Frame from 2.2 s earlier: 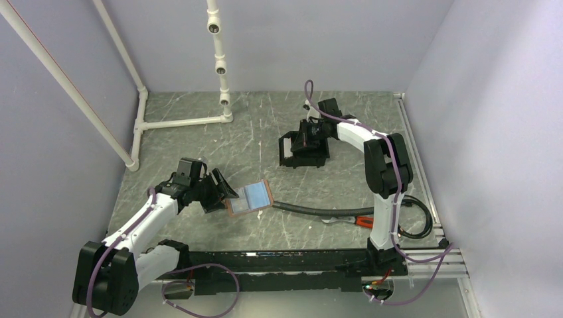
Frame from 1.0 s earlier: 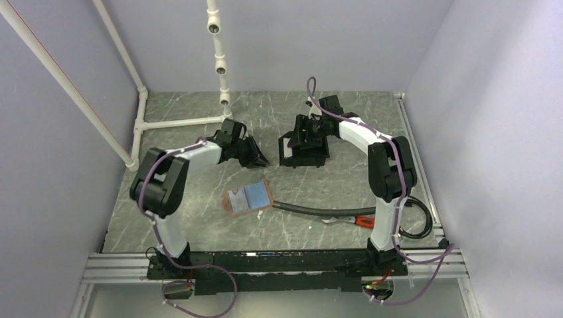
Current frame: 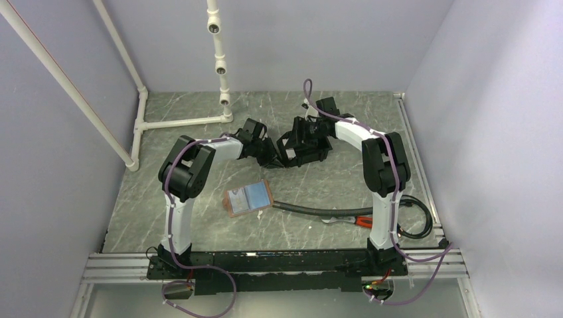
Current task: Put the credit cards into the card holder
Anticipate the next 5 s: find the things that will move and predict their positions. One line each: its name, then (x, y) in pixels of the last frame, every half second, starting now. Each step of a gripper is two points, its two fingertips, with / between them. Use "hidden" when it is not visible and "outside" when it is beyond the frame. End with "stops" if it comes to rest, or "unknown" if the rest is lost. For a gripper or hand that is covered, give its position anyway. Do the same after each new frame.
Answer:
black credit card: hidden hidden hidden hidden hidden (294, 136) (274, 136) (247, 156) (241, 171) (242, 195) (243, 206)
robot's left gripper: (283, 166)/(285, 165) (284, 166)/(285, 165) (284, 166)/(285, 165) (284, 166)/(285, 165) (284, 167)/(285, 166) (276, 170)/(284, 165) (252, 168)/(263, 159) (248, 165)/(249, 163) (237, 188)/(237, 188) (240, 210)/(240, 210) (241, 210)/(241, 210)
robot's right gripper: (285, 147)/(294, 149) (287, 145)/(300, 146) (284, 149)/(294, 151) (287, 147)/(293, 148) (292, 145)/(294, 146) (301, 135)/(302, 135) (273, 139)/(273, 139) (250, 152)/(250, 152) (254, 180)/(256, 180) (262, 198)/(262, 198) (263, 197)/(263, 197)

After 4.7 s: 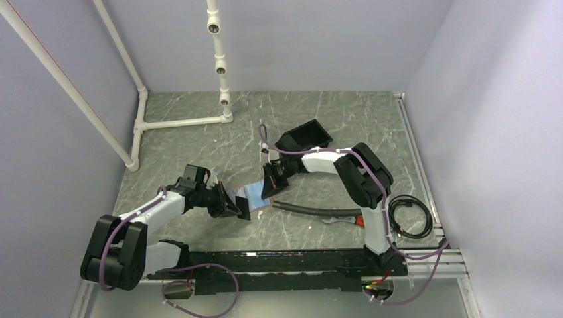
black credit card: (243, 207) (243, 205) (242, 201) (243, 200) (244, 201) (244, 201) (245, 201) (247, 198) (249, 194) stops
robot's left gripper: (241, 212)/(241, 212) (241, 209)/(241, 209) (240, 205)/(240, 205) (241, 207)/(241, 207) (242, 206)/(242, 206) (242, 206)/(242, 206) (243, 207)/(243, 207) (244, 201)/(244, 201) (248, 199)/(248, 199) stops

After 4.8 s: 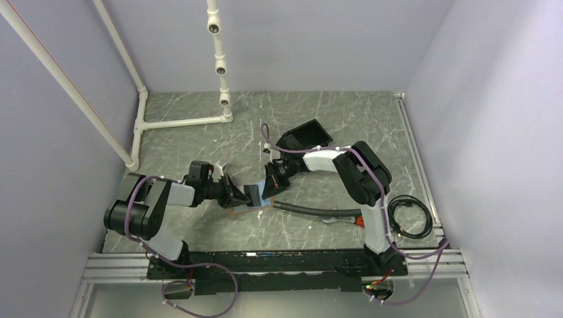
robot's left gripper: (250, 201)/(250, 201) (247, 199)/(254, 193) (256, 200)/(265, 196) (249, 200)/(260, 195) (247, 196)/(259, 192) (253, 197)/(254, 197) (254, 198)/(254, 198) (255, 198)/(255, 198) (255, 198)/(255, 198) (255, 198)/(255, 198) (242, 198)/(251, 194)
robot's right gripper: (263, 198)/(263, 198) (270, 194)/(271, 194) (270, 192)/(270, 192) (272, 193)/(272, 193) (272, 193)/(273, 193) (272, 192)/(275, 192) (267, 190)/(272, 190) (264, 189)/(270, 189) (264, 193)/(270, 193) (262, 195)/(267, 195) (254, 193)/(259, 192)

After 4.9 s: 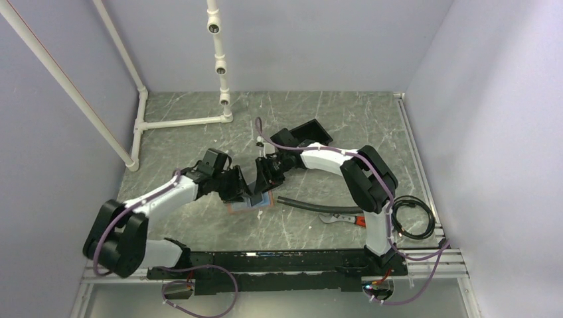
black credit card: (254, 195) (239, 199) stops
black credit card: hidden hidden hidden hidden hidden (283, 152) (265, 170) (254, 190) (253, 196) (257, 200) (253, 197)
robot's left gripper: (243, 199)/(252, 195) (217, 185)/(231, 180) (236, 195)/(248, 190) (238, 192)/(250, 187) (238, 192)/(250, 187) (237, 194)/(249, 188) (233, 202)/(244, 197) (230, 209)/(237, 206) stops
robot's right gripper: (255, 193)/(260, 192) (234, 191)/(241, 190) (282, 141)/(297, 140) (281, 152)/(296, 151) (283, 151)/(289, 151) (290, 147)/(291, 147) (269, 145)/(269, 145) (259, 192)/(259, 192) (256, 196)/(256, 196) (260, 200)/(260, 200) (259, 200)/(259, 200)

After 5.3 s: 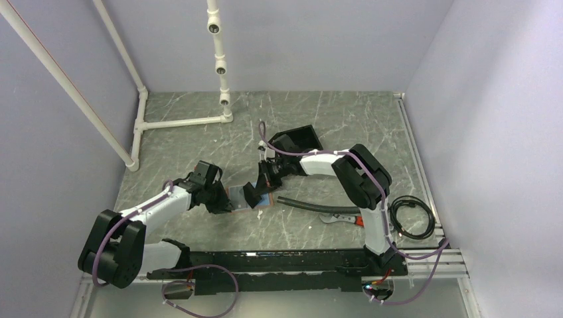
robot's right gripper: (254, 195)/(254, 195) (249, 190)/(249, 190) (248, 192)/(251, 192) (252, 190)/(256, 190) (245, 196)/(251, 194) (246, 198)/(253, 195) (243, 201)/(254, 194) (250, 201)/(264, 193) (248, 203)/(257, 197) (252, 191)/(263, 186) (244, 204)/(255, 196)

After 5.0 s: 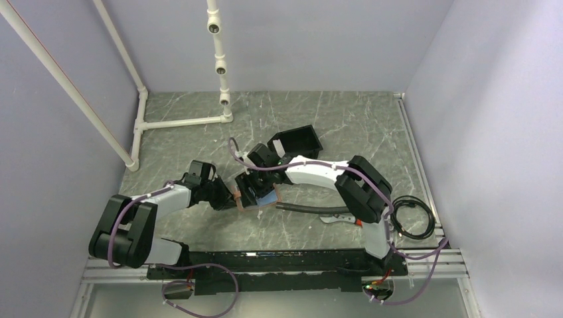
brown card holder with blue sleeves: (256, 194) (257, 195) (258, 195) (256, 196) (249, 196) (245, 197) (245, 198) (246, 198) (246, 198) stops
robot's left gripper: (239, 203)/(239, 203) (233, 203)/(237, 200) (239, 205)/(240, 204) (240, 205)/(240, 204) (230, 203)/(237, 197) (226, 199)/(233, 193) (227, 199)/(237, 190) (236, 193)/(244, 185) (244, 197)/(250, 188) (212, 205)/(226, 187) (204, 209)/(219, 193)
robot's right gripper: (244, 205)/(256, 197) (277, 185)/(293, 183) (266, 185)/(281, 184) (259, 186)/(269, 186) (247, 192)/(255, 191) (248, 200)/(252, 200) (248, 202)/(254, 201) (249, 205)/(261, 199) (252, 201)/(266, 193) (236, 207)/(255, 192) (242, 197)/(254, 190)

